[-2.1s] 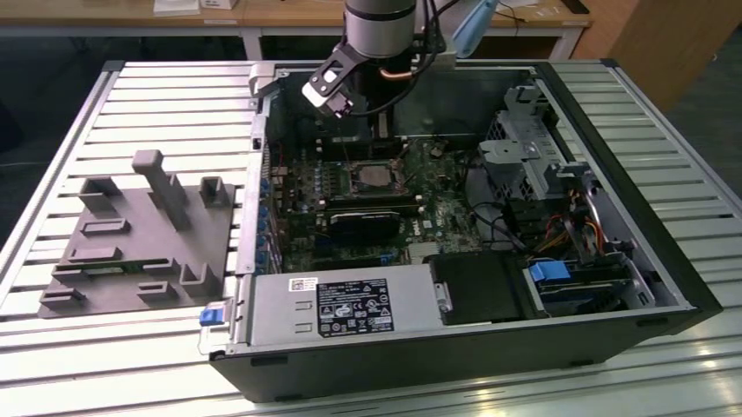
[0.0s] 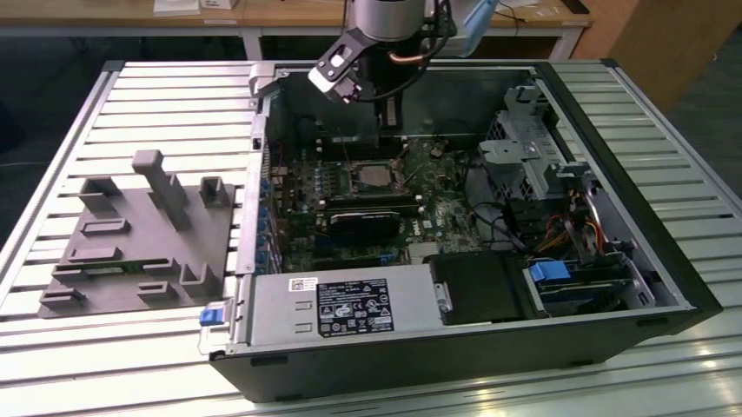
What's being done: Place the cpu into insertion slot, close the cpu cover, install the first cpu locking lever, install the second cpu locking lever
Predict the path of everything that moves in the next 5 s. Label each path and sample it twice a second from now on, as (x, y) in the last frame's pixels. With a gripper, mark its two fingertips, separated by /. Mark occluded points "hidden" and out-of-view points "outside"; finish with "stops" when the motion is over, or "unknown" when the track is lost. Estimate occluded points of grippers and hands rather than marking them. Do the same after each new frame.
gripper: (387, 150)/(386, 150) (396, 150)/(396, 149) (408, 149)/(408, 149) (419, 149)/(419, 148) (431, 148)/(431, 148) (436, 148)/(436, 148) (436, 152)/(436, 151) (435, 156)/(435, 155) (434, 158)/(434, 158) (433, 158)/(433, 158) (425, 159)/(425, 159)

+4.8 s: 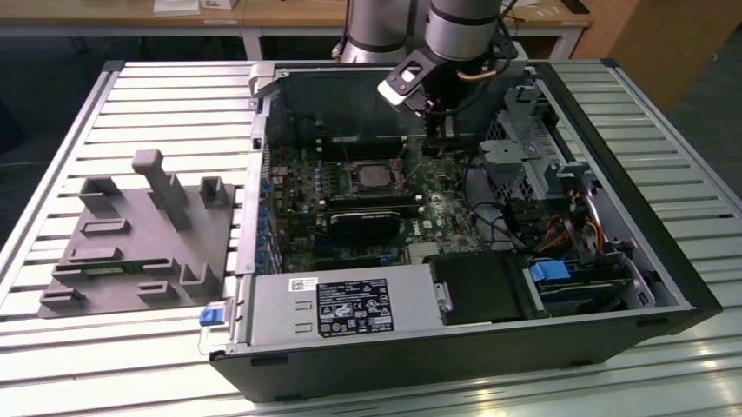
metal cpu socket cover: (400, 166) (398, 164) (398, 164) (395, 164) (391, 165) (384, 169) (376, 173) stops
gripper: (428, 159)/(428, 159) (425, 159)/(425, 159) (421, 159)/(421, 159) (412, 160)/(412, 159) (406, 160)/(406, 160) (402, 160)/(402, 160) (399, 160)/(399, 159) (393, 160)/(393, 159) (388, 162)/(388, 162) (386, 165)/(386, 164) (384, 167)/(384, 167)

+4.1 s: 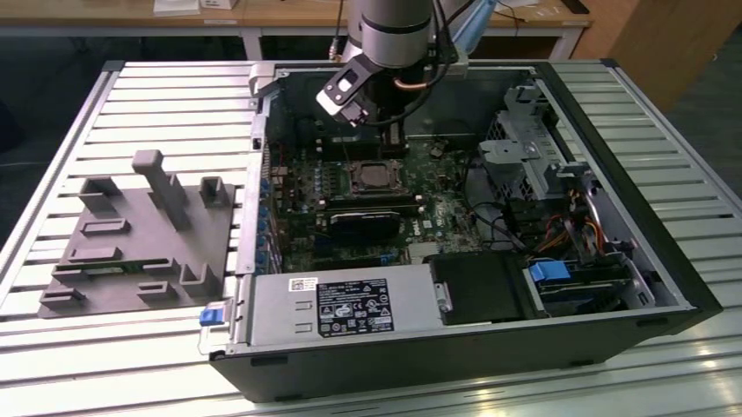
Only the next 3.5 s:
gripper: (388, 162)/(388, 162) (386, 165)/(386, 165) (383, 168)/(383, 168) (378, 170)/(378, 170) stops

